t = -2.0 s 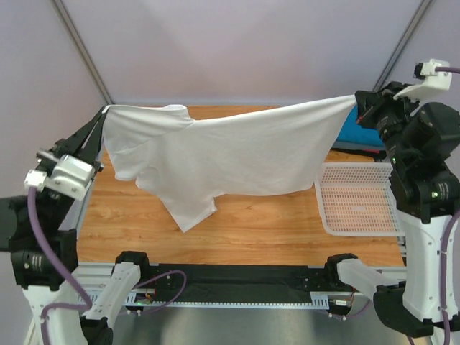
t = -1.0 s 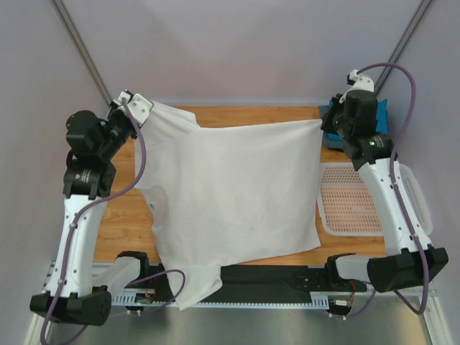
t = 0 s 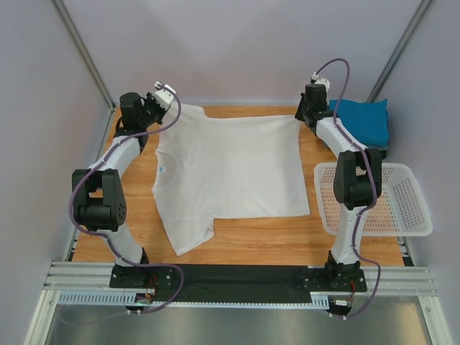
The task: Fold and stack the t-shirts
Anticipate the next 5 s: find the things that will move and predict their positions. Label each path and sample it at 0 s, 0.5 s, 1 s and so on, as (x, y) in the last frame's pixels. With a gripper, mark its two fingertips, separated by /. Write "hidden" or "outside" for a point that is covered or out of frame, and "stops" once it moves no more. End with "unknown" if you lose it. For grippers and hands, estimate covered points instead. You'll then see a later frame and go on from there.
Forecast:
white t-shirt: (224, 170) (224, 171) (225, 174) (225, 177) (226, 181) (226, 184) (226, 185) stops
robot's left gripper: (167, 103)/(167, 103) (170, 108)/(170, 108) (172, 122)/(172, 122) (171, 124)/(171, 124) (173, 133)/(173, 133) (173, 140)/(173, 140) (173, 150)/(173, 150) (169, 144)/(172, 150) (156, 130)/(175, 146) (173, 140)/(190, 140) (182, 143)/(197, 144)
robot's right gripper: (302, 113)/(302, 113) (301, 114)/(301, 114) (301, 115)/(301, 116) (301, 129)/(301, 129) (305, 130)/(305, 130) (306, 140)/(306, 140) (305, 141)/(305, 141) (300, 141)/(307, 143) (299, 133)/(307, 135) (297, 132)/(303, 134) (297, 147)/(300, 148)

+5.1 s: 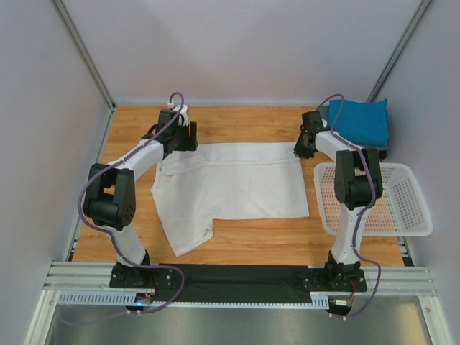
robot's left gripper: (183, 144)/(198, 145) (192, 147)/(206, 150) (189, 151)/(204, 153) (191, 155)/(205, 157) (195, 151)/(206, 153) (200, 154)/(201, 154) (200, 159)/(200, 159) (201, 164)/(201, 164) (204, 174)/(205, 174) (193, 168)/(209, 168) (190, 162)/(196, 162)
robot's right gripper: (298, 155)/(300, 156) (302, 161)/(303, 161) (302, 165)/(303, 166) (297, 148)/(298, 148) (270, 152)/(271, 153) (263, 153)/(264, 154) stops

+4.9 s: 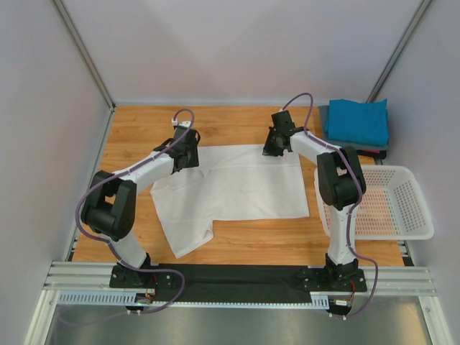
robot's left gripper: (186, 162)/(195, 161) (200, 165)/(201, 165) (210, 179)/(211, 179) (186, 159)/(195, 157) (152, 166)/(161, 160) (161, 165)/(168, 161) (165, 161)/(165, 161) (165, 161)/(165, 161) (165, 165)/(165, 165) (159, 170)/(161, 168) (154, 147)/(166, 140)
robot's right gripper: (264, 153)/(265, 154) (264, 154)/(265, 154) (264, 154)/(265, 154) (267, 155)/(267, 155) (269, 155)/(269, 156) (267, 153)/(268, 153) (239, 140)/(239, 140) (235, 147)/(236, 147) (235, 148)/(236, 148) (237, 150)/(238, 150) (246, 146)/(250, 146)

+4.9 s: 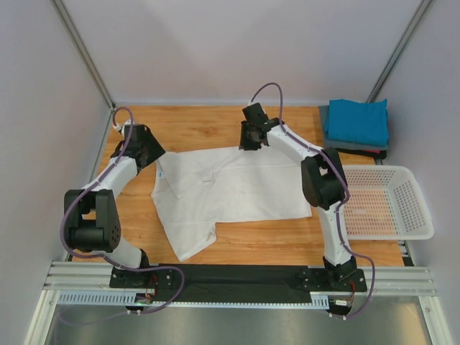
white t-shirt: (226, 190) (225, 190) (225, 190) (220, 181) (218, 170) stops
robot's left gripper: (152, 158)/(163, 151) (176, 157)/(182, 153) (176, 158)/(177, 157) (172, 147)/(172, 146) (170, 137)/(170, 137) (157, 126)/(170, 118) (147, 161)/(163, 149) (155, 223)/(168, 210) (159, 230)/(170, 220) (163, 236)/(172, 227) (166, 234)/(173, 227)
robot's right gripper: (242, 148)/(246, 148) (258, 152)/(262, 153) (269, 157)/(272, 158) (268, 153)/(271, 154) (264, 141)/(268, 142) (263, 120)/(274, 122) (276, 142)/(299, 152) (273, 174)/(295, 185) (279, 181)/(299, 193) stops

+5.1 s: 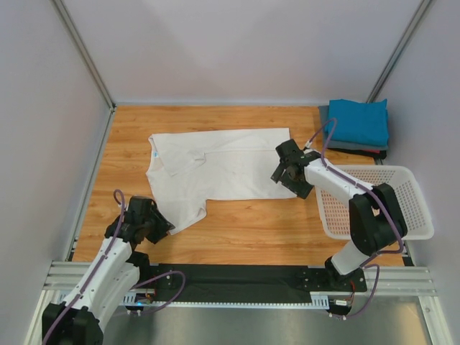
white t-shirt: (218, 170) (218, 170) (218, 170) (218, 170) (218, 171) (219, 171) (221, 166) (223, 162) (224, 160) stops
robot's left gripper: (166, 234)/(173, 227) (168, 233)/(172, 229) (171, 232)/(171, 232) (170, 232)/(170, 232) (168, 233)/(168, 233) (166, 228)/(166, 228) (161, 201)/(161, 201) (160, 170)/(160, 170) (164, 155)/(164, 155) (165, 145)/(165, 145) (169, 139)/(169, 139)
robot's right gripper: (278, 182)/(298, 195) (279, 183)/(298, 195) (283, 184)/(300, 196) (286, 190)/(298, 199) (289, 194)/(299, 200) (296, 196)/(296, 197) (291, 179)/(291, 179) (295, 168)/(295, 169) (294, 165)/(294, 165) (294, 163)/(294, 163) (295, 161)/(295, 161)

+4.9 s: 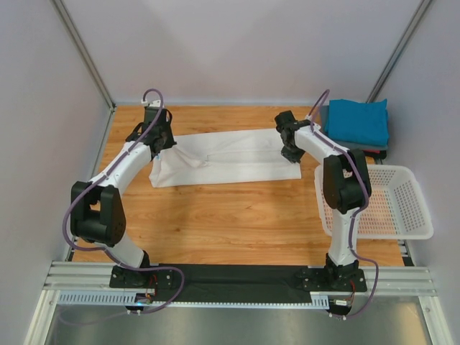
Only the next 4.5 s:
robot's left gripper: (169, 141)/(169, 141) (170, 134)/(170, 134) (172, 136)/(172, 136) (170, 138)/(170, 138) (166, 137)/(166, 137) (167, 135)/(167, 135) (160, 135)/(179, 132) (167, 147)/(186, 135) (188, 162)/(202, 147) (189, 155)/(202, 139)
robot's right gripper: (295, 162)/(295, 162) (296, 162)/(296, 162) (296, 162)/(296, 162) (295, 160)/(296, 160) (294, 154)/(294, 154) (293, 157)/(293, 157) (288, 152)/(296, 157) (273, 125)/(293, 135) (270, 135)/(292, 141) (273, 130)/(296, 136)

